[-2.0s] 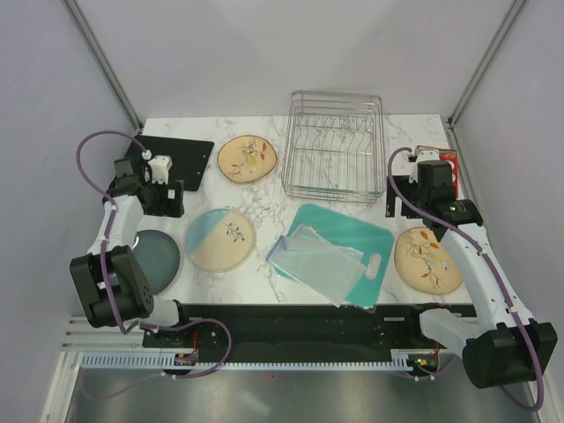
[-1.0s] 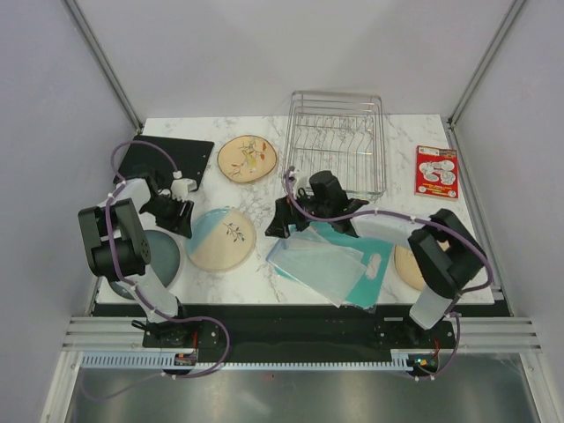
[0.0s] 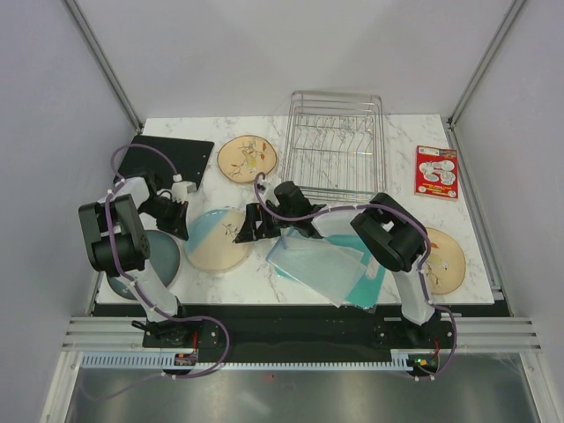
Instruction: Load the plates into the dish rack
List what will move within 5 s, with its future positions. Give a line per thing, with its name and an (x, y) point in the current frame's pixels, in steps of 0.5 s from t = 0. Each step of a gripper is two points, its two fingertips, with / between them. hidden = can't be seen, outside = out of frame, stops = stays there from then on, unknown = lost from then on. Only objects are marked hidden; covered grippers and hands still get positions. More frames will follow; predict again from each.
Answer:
blue and cream plate: (219, 240) (219, 245) (230, 235) (279, 123) (354, 60) hidden hidden hidden hidden hidden (382, 123)
robot's left gripper: (189, 238)/(189, 238) (191, 238)/(191, 238) (187, 234)/(196, 236) (173, 158)/(200, 171) (205, 176)/(227, 181) (206, 181)/(228, 185) (206, 182)/(229, 185) (208, 185)/(230, 186) (209, 184)/(231, 185) (209, 184)/(231, 185) (210, 182)/(231, 179)
robot's right gripper: (236, 242)/(252, 239) (233, 242)/(245, 242) (242, 236)/(243, 235) (299, 120)/(302, 118) (373, 81)/(377, 80) (388, 100)/(392, 100) (384, 107)/(388, 107) (385, 108)/(388, 108) (387, 116)/(390, 116) (382, 124)/(386, 124) (377, 116)/(398, 119)

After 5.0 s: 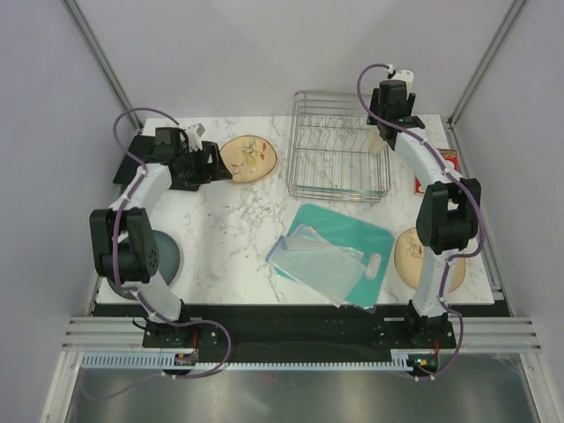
tan plate with bird pattern: (247, 159) (247, 159) (252, 167) (245, 204) (229, 238) (223, 233) (221, 224) (225, 220) (267, 106) (325, 69) (362, 86)
robot's left gripper: (210, 180)/(231, 176) (215, 164)/(229, 160) (226, 166)/(226, 166) (217, 198)/(217, 198) (200, 223)/(200, 223) (198, 214)/(198, 214) (198, 203)/(198, 203) (171, 186)/(197, 195) (155, 170)/(186, 173) (165, 176)/(194, 175) (173, 182)/(201, 182)
robot's right gripper: (377, 115)/(398, 118) (370, 102)/(394, 105) (347, 143)/(369, 144) (307, 175)/(325, 170) (260, 195)/(266, 177) (259, 217)/(255, 197) (233, 222)/(230, 205) (236, 205)/(236, 205) (279, 100)/(279, 100) (344, 83)/(344, 83) (377, 85)/(377, 85)

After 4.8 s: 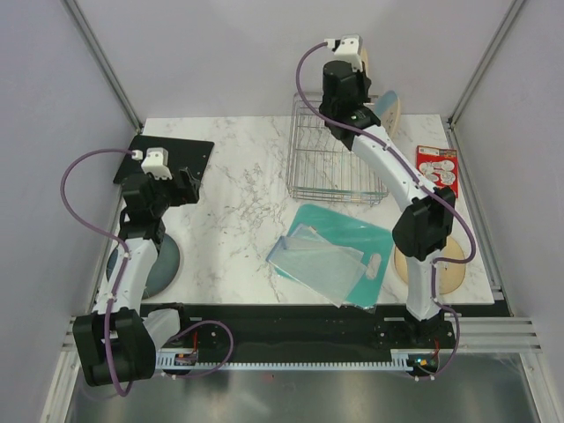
tan plate with bird pattern: (360, 79) (364, 100) (374, 109) (372, 115) (371, 121) stops
dark teal plate: (144, 264) (144, 264) (144, 264) (144, 264) (144, 264) (144, 264) (144, 264) (144, 264) (144, 264) (157, 255) (194, 230)
robot's left gripper: (170, 182)/(198, 181) (174, 181)/(202, 182) (176, 183)/(203, 183) (177, 186)/(204, 186) (147, 202)/(178, 198) (111, 241)/(146, 237) (122, 259)/(156, 256) (105, 240)/(142, 233) (97, 225)/(135, 215) (95, 221)/(134, 211) (128, 230)/(161, 224)
robot's right gripper: (368, 80)/(368, 80) (377, 104)/(377, 104) (389, 108)/(389, 108) (379, 119)/(379, 119) (372, 112)/(390, 112) (305, 161)/(329, 145) (224, 223)/(230, 216) (183, 243)/(187, 242) (179, 249)/(188, 247) (175, 261)/(175, 261) (235, 213)/(235, 213)

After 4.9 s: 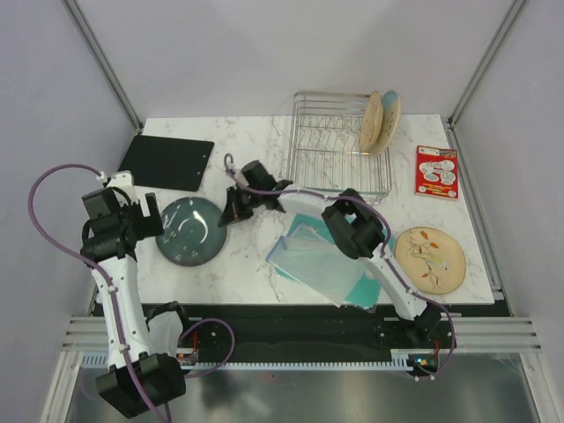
dark teal plate: (191, 231) (206, 224) (214, 214) (216, 201) (216, 197) (258, 159) (301, 120) hidden hidden (366, 116) (369, 118)
robot's left gripper: (123, 228)/(157, 222) (161, 222)/(185, 215) (177, 214)/(195, 205) (196, 202)/(197, 202) (196, 197)/(197, 197) (189, 198)/(200, 194) (172, 180)/(200, 182) (174, 185)/(202, 185) (175, 187)/(203, 187) (176, 188)/(203, 187) (199, 179)/(225, 179)
robot's right gripper: (222, 224)/(222, 224) (255, 199)/(255, 199) (244, 208)/(244, 208) (240, 198)/(246, 200) (233, 195)/(238, 195) (241, 196)/(242, 196) (315, 113)/(315, 113) (366, 103)/(366, 103) (379, 110)/(379, 110) (380, 115)/(381, 115) (372, 109)/(387, 108)

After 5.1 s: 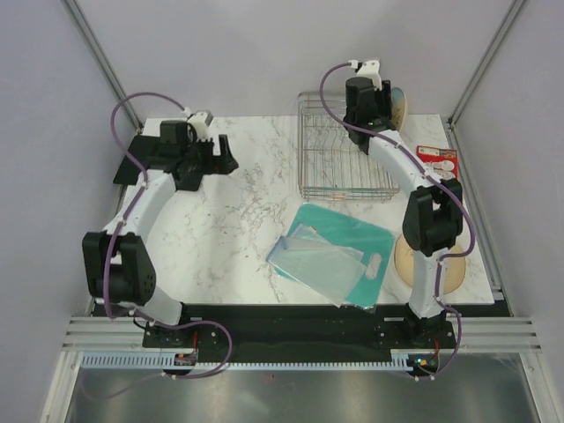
tan plate with bird pattern: (430, 260) (430, 260) (430, 260) (430, 260) (431, 261) (425, 273) (402, 246) (387, 232) (381, 228) (371, 216) (365, 163)
robot's left gripper: (213, 164)/(237, 165) (258, 155)/(280, 158) (343, 240)/(359, 250) (384, 250)/(398, 257) (395, 255)/(405, 260) (403, 258)/(403, 258) (373, 220)/(373, 220) (373, 208)/(373, 208) (367, 196)/(367, 196) (363, 186)/(363, 186) (303, 130)/(326, 143)
robot's right gripper: (375, 103)/(392, 103) (438, 145)/(472, 145) (458, 237)/(488, 240) (450, 235)/(478, 236) (446, 240)/(474, 241) (446, 240)/(474, 242) (454, 196)/(480, 197) (412, 189)/(427, 175) (402, 204)/(412, 186) (389, 206)/(391, 202) (390, 166)/(390, 166)

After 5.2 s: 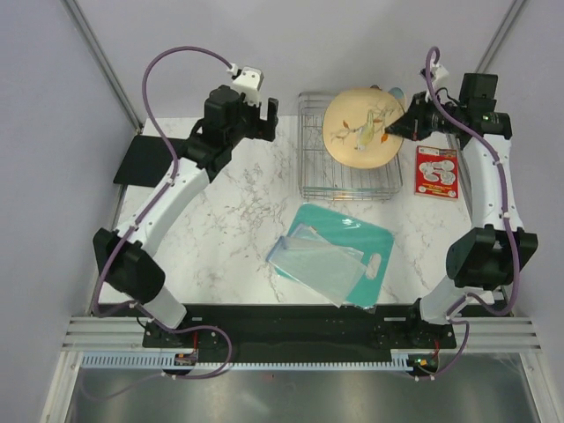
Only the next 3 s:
tan plate with bird pattern: (364, 128) (315, 101) hidden hidden hidden hidden (358, 120)
robot's left gripper: (247, 111)/(278, 120) (222, 133)/(253, 141) (214, 144)/(245, 151) (213, 147)/(244, 154) (212, 148)/(244, 155) (212, 148)/(243, 155) (209, 140)/(241, 148)
robot's right gripper: (388, 128)/(388, 128) (342, 104)/(342, 104) (372, 99)/(372, 99) (377, 108)/(377, 108) (372, 116)/(372, 116) (365, 122)/(371, 121) (369, 100)/(400, 100)

